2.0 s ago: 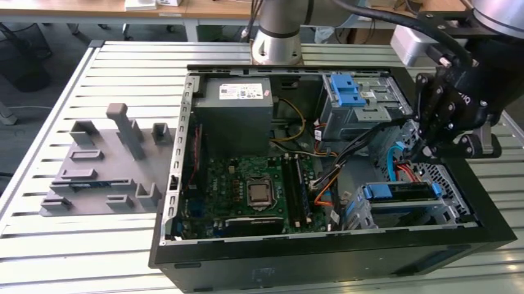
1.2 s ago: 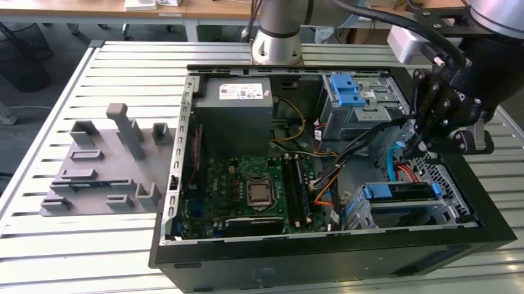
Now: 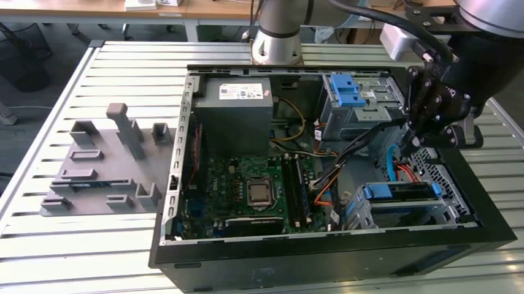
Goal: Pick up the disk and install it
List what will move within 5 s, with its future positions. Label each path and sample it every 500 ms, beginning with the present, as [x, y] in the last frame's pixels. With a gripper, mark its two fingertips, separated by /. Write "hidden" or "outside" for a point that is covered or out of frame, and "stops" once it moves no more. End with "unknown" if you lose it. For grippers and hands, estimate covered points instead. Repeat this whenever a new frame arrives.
gripper: [408, 148]/[408, 149] [406, 148]/[406, 149] [406, 148]/[406, 149] [409, 143]/[410, 143] [409, 143]/[409, 143] [407, 147]/[407, 148] [404, 151]/[404, 152] [404, 152]/[404, 153] [404, 152]/[404, 153] [403, 150]/[407, 158] [404, 151]/[408, 160]

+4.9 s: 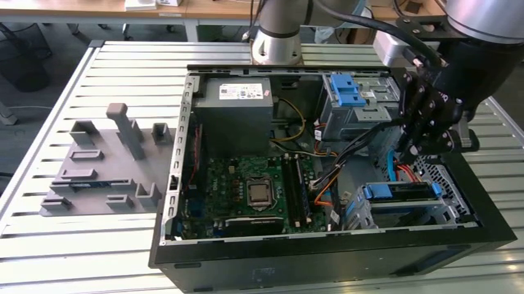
gripper: [403, 151]/[407, 159] [404, 154]/[408, 162] [403, 156]/[407, 164] [403, 157]/[404, 161] [399, 154]/[400, 157] [398, 164]/[400, 168] [400, 168]/[401, 172] [400, 169]/[401, 173] [401, 174]/[402, 178] [401, 177]/[402, 181] [401, 178]/[403, 182]

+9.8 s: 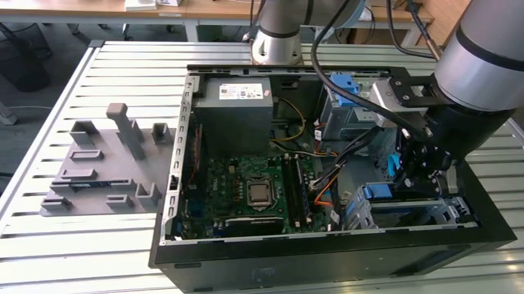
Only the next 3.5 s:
gripper: [401, 183]/[403, 187] [401, 183]/[403, 187] [400, 182]/[403, 188] [401, 180]/[404, 188] [403, 178]/[406, 186] [404, 176]/[408, 184] [406, 174]/[410, 182] [408, 177]/[408, 178]

